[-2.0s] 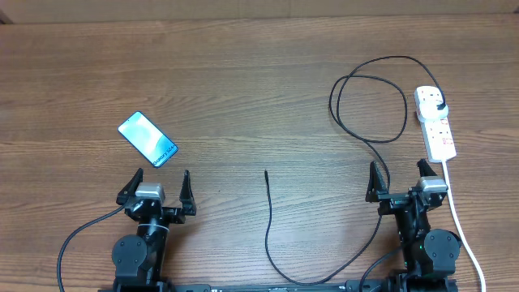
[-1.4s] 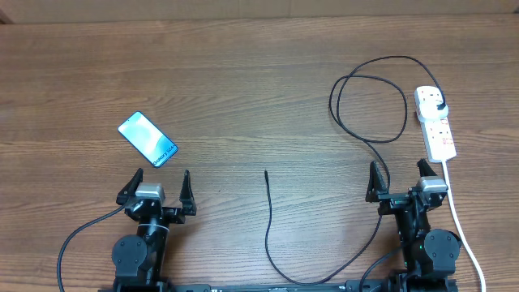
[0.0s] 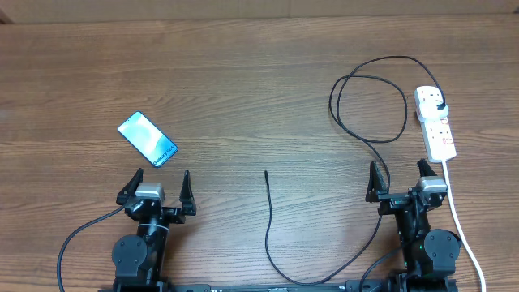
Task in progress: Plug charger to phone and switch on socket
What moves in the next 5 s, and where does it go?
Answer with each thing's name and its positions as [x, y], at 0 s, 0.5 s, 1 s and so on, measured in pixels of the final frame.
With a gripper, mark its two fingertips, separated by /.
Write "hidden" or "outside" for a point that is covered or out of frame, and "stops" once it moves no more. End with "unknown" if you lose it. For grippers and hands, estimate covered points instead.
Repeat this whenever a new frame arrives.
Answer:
robot's left gripper: [144, 170]/[187, 172] [144, 170]/[187, 172] [144, 170]/[187, 172] [144, 170]/[187, 172] [143, 172]/[186, 174] [125, 174]/[174, 174] [121, 178]/[170, 176] [123, 158]/[172, 155] [139, 152]/[184, 149] [143, 157]/[185, 144] [133, 136]/[173, 114]

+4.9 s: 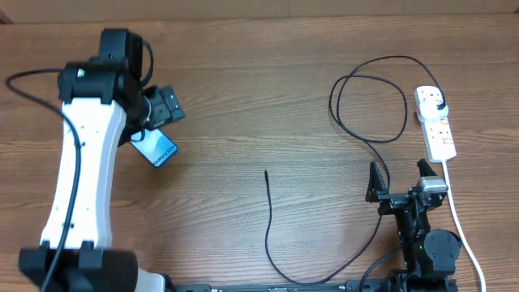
robot's left gripper: [132, 136]/[174, 116] [131, 141]/[167, 118] [134, 143]/[167, 121] [136, 139]/[168, 117] [130, 145]/[161, 123] [133, 145]/[164, 122] [136, 144]/[166, 120] [139, 152]/[167, 127] [135, 154]/[162, 127] [133, 149]/[161, 122] [138, 156]/[165, 131]

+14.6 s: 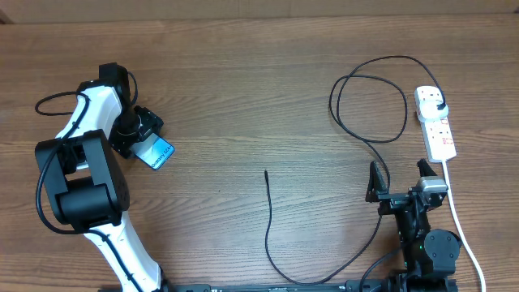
blue-screen smartphone: [144, 143] [144, 143] [144, 143] [144, 144] [144, 144] [144, 144] [144, 144] [144, 144] [143, 143] [146, 128] [181, 117]
robot's left gripper: [135, 155]/[156, 134] [135, 155]/[155, 135] [136, 155]/[155, 135] [136, 154]/[155, 135] [136, 154]/[155, 135] [136, 154]/[155, 135] [136, 154]/[155, 135] [136, 154]/[155, 136] [133, 154]/[153, 135] [135, 136]/[154, 116] [177, 124]/[194, 103]

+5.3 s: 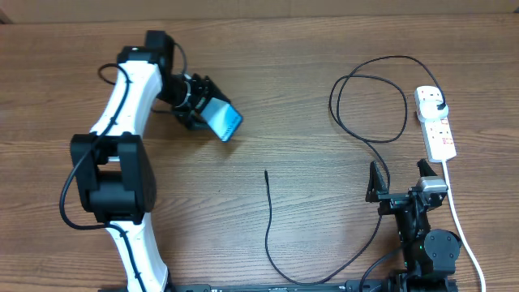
blue-screen smartphone: [215, 114] [258, 117] [267, 112] [264, 106] [261, 103] [261, 102] stops
robot's left gripper: [214, 124]/[230, 101] [255, 126]/[268, 100] [265, 121]/[274, 91] [263, 115]/[270, 84] [259, 113]/[265, 81] [260, 112]/[265, 80] [256, 110]/[260, 78] stops

